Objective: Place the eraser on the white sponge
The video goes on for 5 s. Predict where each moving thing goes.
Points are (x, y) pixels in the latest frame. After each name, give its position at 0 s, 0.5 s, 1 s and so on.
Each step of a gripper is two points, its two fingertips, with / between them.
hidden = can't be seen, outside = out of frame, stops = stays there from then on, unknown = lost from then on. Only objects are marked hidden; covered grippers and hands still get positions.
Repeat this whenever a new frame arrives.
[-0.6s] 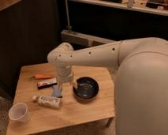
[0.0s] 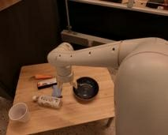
robot's right gripper: (59, 87)/(75, 86) (59, 87)/(75, 86) (59, 87)/(75, 86) (59, 87)/(75, 86) (57, 84)/(71, 77) (55, 83)/(67, 73) (51, 83)/(61, 72) (38, 82)/(45, 71) (38, 86)/(43, 74) (38, 86)/(42, 75) (38, 88)/(43, 77)

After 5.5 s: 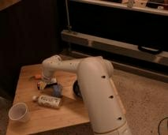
black and white eraser: (47, 84) (47, 83) (48, 81) (50, 79) (55, 83) (55, 91) (55, 92) (55, 93) (56, 94) stops
pale blue-grey sponge: (57, 91) (57, 92) (57, 94) (57, 95) (57, 95) (57, 95) stops
robot's right gripper: (40, 88)/(44, 78) (41, 87)/(44, 81) (43, 79)/(43, 78) (45, 78)/(46, 77) (51, 82)/(51, 81) (51, 89)/(51, 88) (50, 92)/(50, 91) (50, 92)/(51, 91) (51, 92)/(51, 91) (50, 95)/(54, 89) (49, 98)/(55, 86)

